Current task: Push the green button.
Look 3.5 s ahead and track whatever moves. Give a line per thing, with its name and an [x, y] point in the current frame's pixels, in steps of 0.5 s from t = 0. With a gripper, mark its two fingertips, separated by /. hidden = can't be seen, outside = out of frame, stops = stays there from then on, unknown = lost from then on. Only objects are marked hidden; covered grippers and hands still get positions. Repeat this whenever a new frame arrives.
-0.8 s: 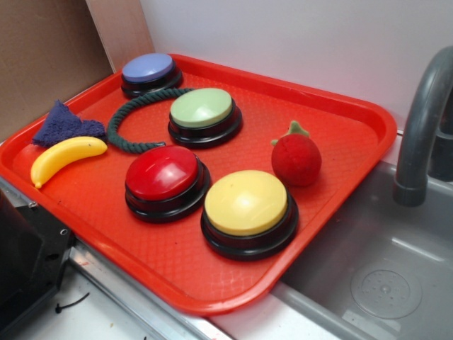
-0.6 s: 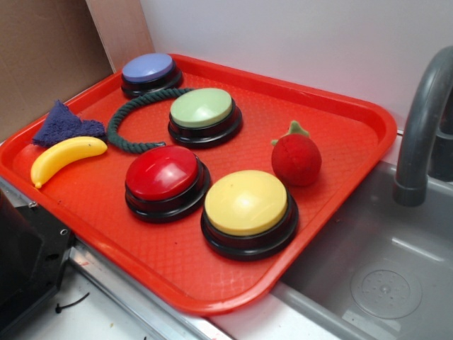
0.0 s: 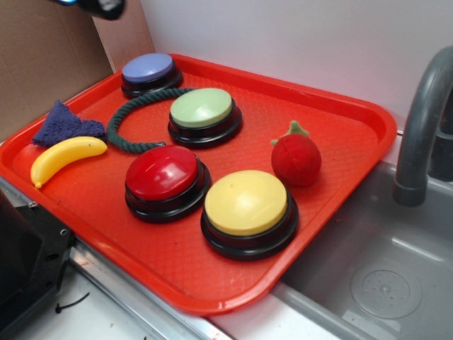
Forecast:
robot's right gripper: [74, 4]/[112, 14] [161, 67]/[193, 85] [184, 89]/[211, 112] [185, 93]/[212, 115] [175, 73]/[205, 91] [170, 61]/[202, 78] [164, 50]/[197, 67] [158, 40]/[192, 56]

